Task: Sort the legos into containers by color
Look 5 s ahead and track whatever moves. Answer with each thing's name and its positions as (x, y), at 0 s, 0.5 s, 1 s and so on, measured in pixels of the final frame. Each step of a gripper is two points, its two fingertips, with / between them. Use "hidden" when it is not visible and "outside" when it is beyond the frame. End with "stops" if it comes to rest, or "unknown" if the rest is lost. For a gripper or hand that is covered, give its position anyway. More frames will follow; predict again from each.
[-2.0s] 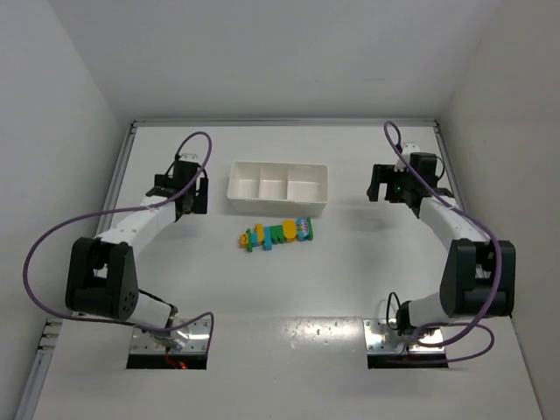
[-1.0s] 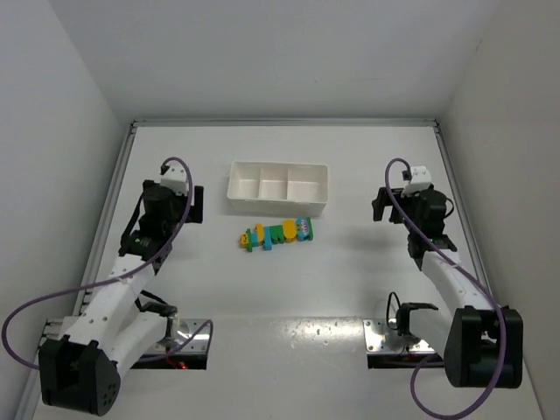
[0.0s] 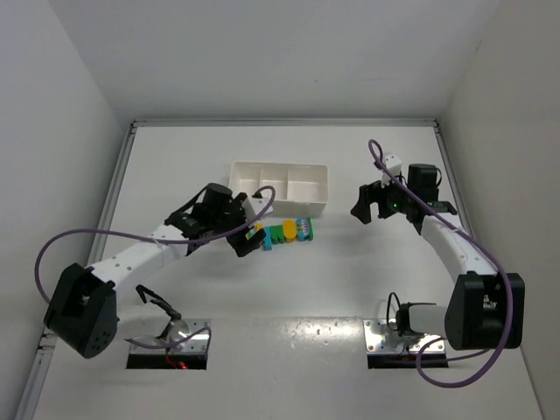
yellow face brick: hidden (244, 240) (245, 241) (245, 234) (243, 238) (243, 243) (248, 242) (250, 242) (253, 245) (250, 253) (248, 256)
thin green plate: (249, 240) (249, 240) (250, 241) (249, 236) (249, 240) (249, 244) hidden hidden (260, 243) (255, 250) (253, 257)
small blue brick: (254, 239) (254, 239) (255, 239) hidden hidden hidden hidden hidden hidden hidden (257, 256)
green brick: (274, 234) (274, 234) hidden (276, 237) hidden hidden hidden hidden hidden hidden (295, 240)
green brick: (280, 234) (280, 234) (280, 234) (282, 237) (281, 240) hidden hidden hidden hidden (298, 234) (301, 238)
yellow oval brick: (290, 230) (290, 230) (290, 230) (292, 238) (291, 240) (294, 237) (301, 228) (304, 228) (307, 228) (309, 229) (311, 234)
blue printed oval brick: (302, 229) (302, 229) (303, 229) (304, 242) (303, 241) (305, 237) (314, 226) (315, 227) (319, 227) (322, 227) (325, 230)
flat green brick: (310, 228) (310, 228) (311, 228) (311, 243) (311, 242) (313, 237) (321, 225) (323, 226) (327, 226) (330, 225) (333, 227)
robot's left gripper: (249, 221)/(260, 246) (271, 216)/(279, 241) (280, 210)/(286, 236) (276, 222)/(281, 249) (274, 234)/(275, 251) (272, 234)/(277, 253) (280, 223)/(287, 243) (283, 221)/(291, 241) (287, 222)/(294, 242) (278, 227)/(286, 247) (273, 230)/(284, 257)
robot's right gripper: (352, 211)/(375, 200) (352, 217)/(374, 205) (353, 218)/(375, 205) (353, 218)/(375, 206) (352, 220)/(374, 208) (331, 213)/(348, 211) (321, 218)/(330, 222) (316, 224)/(323, 230) (317, 224)/(320, 228) (323, 225)/(325, 228) (327, 229)/(328, 230)

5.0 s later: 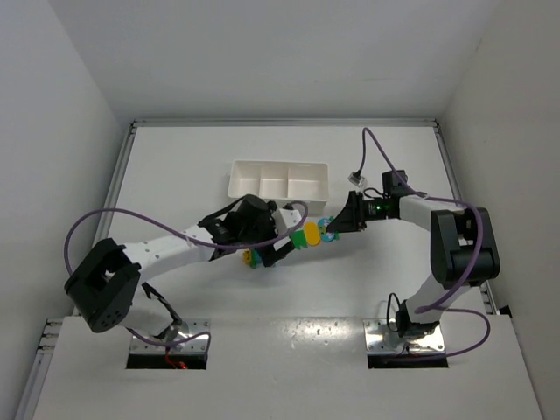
green brick: (295, 240) (298, 247) (290, 244) (277, 251) (282, 269) (304, 289) stops
green brick: (301, 238) (304, 245) (297, 242) (284, 248) (287, 267) (310, 284) stops
yellow oval brick: (312, 234) (315, 240) (307, 236) (293, 241) (296, 263) (317, 276) stops
blue printed oval brick: (326, 230) (328, 234) (320, 228) (321, 218) (320, 216) (315, 221) (312, 224) (311, 222) (308, 220) (292, 211) (281, 178)
flat green brick: (333, 228) (336, 231) (328, 225) (329, 215) (328, 213) (323, 218) (320, 220) (319, 217) (323, 210) (331, 194) (320, 171)
robot's left gripper: (274, 227)/(285, 255) (300, 198)/(305, 220) (303, 218)/(305, 231) (294, 231)/(295, 237) (288, 222)/(290, 235) (301, 209)/(302, 221) (309, 216)/(308, 226) (310, 219)/(310, 224) (309, 217)/(309, 222) (288, 206)/(292, 212) (271, 174)/(280, 179)
robot's right gripper: (327, 229)/(329, 230) (329, 234)/(331, 233) (320, 227)/(321, 225) (322, 216)/(323, 213) (321, 216)/(322, 213) (315, 221)/(315, 218) (312, 223)/(312, 220) (311, 219)/(311, 217) (314, 213)/(314, 212) (324, 196)/(326, 194) (312, 172)/(318, 172)

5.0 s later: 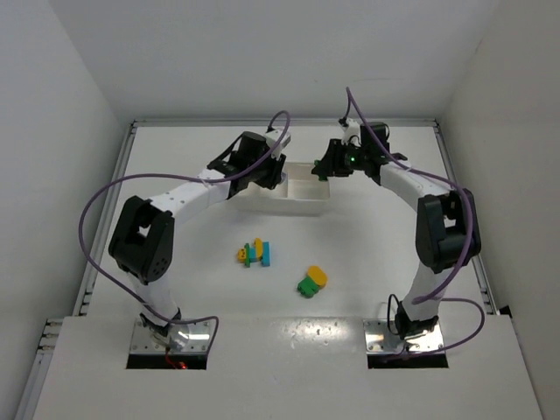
green brick: (304, 289) (304, 289) (304, 289) (304, 289) (304, 289) (304, 289) (304, 289) (299, 278) (281, 245) (275, 228) (270, 226)
green brick: (310, 284) (310, 284) (310, 284) (310, 284) (310, 284) (310, 284) (310, 284) (304, 273) (287, 242) (281, 227) hidden
blue printed oval brick: (281, 178) (277, 188) (274, 191) stops
flat green brick: (320, 171) (305, 187) (300, 192) stops
robot's left gripper: (272, 174)/(280, 179) (264, 171)/(285, 181) (265, 178)/(281, 198) (256, 215)/(268, 236) (243, 206)/(258, 226) (233, 207)/(249, 225) (230, 209)/(247, 227) (238, 214)/(252, 232) (257, 211)/(266, 223) (267, 219)/(274, 228) (269, 217)/(278, 224)
robot's right gripper: (313, 172)/(319, 172) (301, 176)/(319, 176) (309, 189)/(322, 180) (335, 268)/(331, 243) (335, 282)/(315, 257) (329, 290)/(307, 268) (321, 285)/(307, 270) (320, 281)/(309, 265) (296, 248)/(292, 228) (289, 233)/(289, 213) (284, 229)/(284, 208)

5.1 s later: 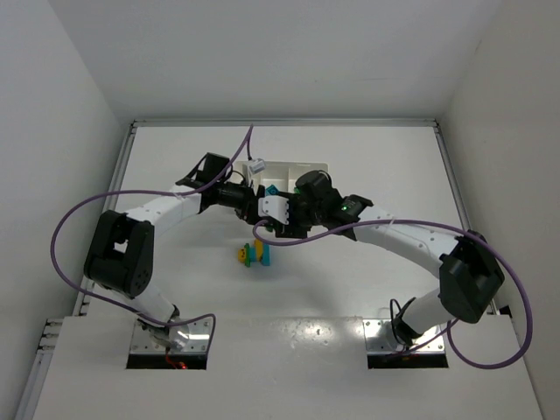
green brick: (270, 226) (257, 225) (245, 223) (225, 210) (216, 209) (213, 207) (232, 204) (244, 201) (248, 202) (251, 200) (272, 175)
green brick: hidden hidden (249, 220) (231, 207) (221, 205) (219, 204) (239, 200) (251, 198) (260, 195) (285, 187) (312, 188)
yellow oval brick: hidden hidden hidden (254, 166) (251, 181) (241, 191) (241, 189) (242, 188) hidden (242, 188) (242, 188)
robot's left gripper: (269, 217)/(278, 225) (272, 218)/(275, 221) (247, 219)/(251, 221) (214, 200)/(220, 203) (206, 203)/(213, 205) (209, 202)/(216, 205) (232, 199)/(234, 202) (247, 195)/(249, 198) (251, 192)/(253, 196) (248, 200)/(252, 204) (272, 163)/(279, 168)
robot's right gripper: (284, 229)/(284, 208) (285, 227)/(285, 206) (288, 200)/(292, 180) (240, 162)/(247, 146) (246, 181)/(254, 167) (248, 180)/(259, 165) (271, 183)/(269, 181) (261, 193)/(255, 191) (252, 199)/(250, 198) (289, 174)/(289, 172) (312, 184)/(317, 179)

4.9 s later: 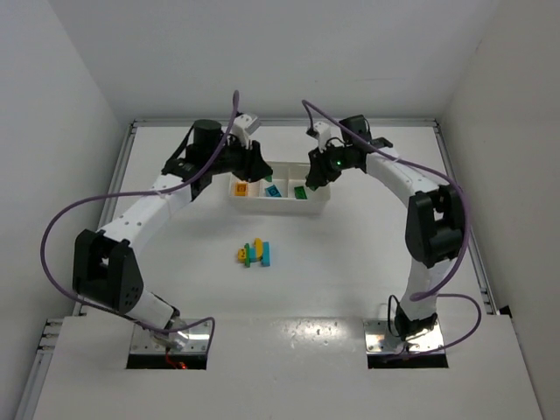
yellow face brick: (242, 255) (242, 255) (242, 255) (242, 255) (242, 255) (242, 255) (242, 255) (246, 239) (245, 228) (242, 220) (234, 221)
thin green plate: (247, 255) (247, 255) (247, 255) (247, 255) (247, 255) (247, 255) (247, 255) (252, 239) (251, 229) (248, 222) (240, 222)
small blue brick: (252, 255) (252, 255) (252, 255) (252, 255) (252, 255) (252, 255) (252, 255) (257, 238) (257, 229) (254, 223) (246, 224)
yellow curved brick: (258, 249) (258, 249) (258, 249) (258, 249) (258, 249) (258, 249) hidden hidden (265, 221) (262, 219) (254, 220)
green brick: (267, 176) (287, 172) (305, 186) (310, 189) (310, 189) (310, 189) (310, 189) (310, 189) hidden hidden hidden
robot's left gripper: (266, 166)/(273, 171) (286, 164)/(294, 167) (303, 165)/(320, 173) (226, 149)/(250, 158) (182, 180)/(210, 187) (175, 185)/(203, 191) (176, 187)/(204, 194) (211, 212)/(225, 220) (234, 215)/(238, 220) (240, 221)/(241, 226) (246, 215)/(248, 218)
robot's right gripper: (308, 183)/(313, 179) (310, 185)/(326, 171) (329, 182)/(347, 166) (304, 222)/(309, 198) (274, 266)/(271, 237) (266, 267)/(266, 239) (264, 262)/(264, 243) (269, 246)/(270, 225) (269, 234)/(271, 212) (267, 232)/(269, 210) (257, 237)/(259, 214)

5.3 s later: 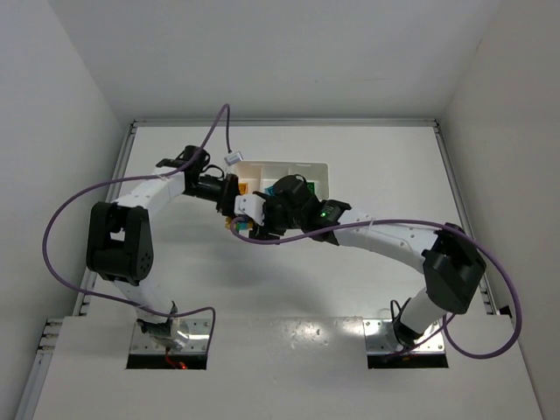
yellow face brick: (229, 223) (226, 223) (218, 225) (215, 225) (221, 217) (225, 201) (229, 203) (233, 205) (236, 208) (248, 205) (253, 191)
thin green plate: (236, 222) (232, 223) (224, 224) (222, 223) (227, 214) (230, 198) (234, 199) (237, 202) (240, 205) (252, 202) (258, 188)
small blue brick: (242, 225) (238, 223) (229, 222) (227, 220) (231, 210) (234, 193) (237, 195) (241, 197) (245, 201) (257, 198) (263, 185)
yellow curved brick: (249, 221) (245, 219) (235, 217) (232, 215) (235, 204) (238, 187) (241, 188) (244, 189) (245, 192) (256, 185) (265, 174)
robot's left gripper: (254, 215)/(256, 219) (254, 214)/(256, 217) (234, 208)/(236, 211) (228, 203)/(232, 207) (230, 195)/(234, 197) (231, 177)/(234, 178) (237, 180)/(240, 180) (244, 183)/(247, 184) (246, 184)/(249, 184) (232, 184)/(241, 188) (244, 194)/(252, 199)
robot's right gripper: (255, 234)/(256, 211) (257, 232)/(260, 210) (284, 216)/(291, 196) (272, 182)/(282, 166) (266, 187)/(279, 169) (255, 193)/(260, 189) (250, 187)/(251, 185) (245, 193)/(244, 190) (247, 195)/(246, 193) (266, 184)/(266, 182) (265, 180)/(265, 179)

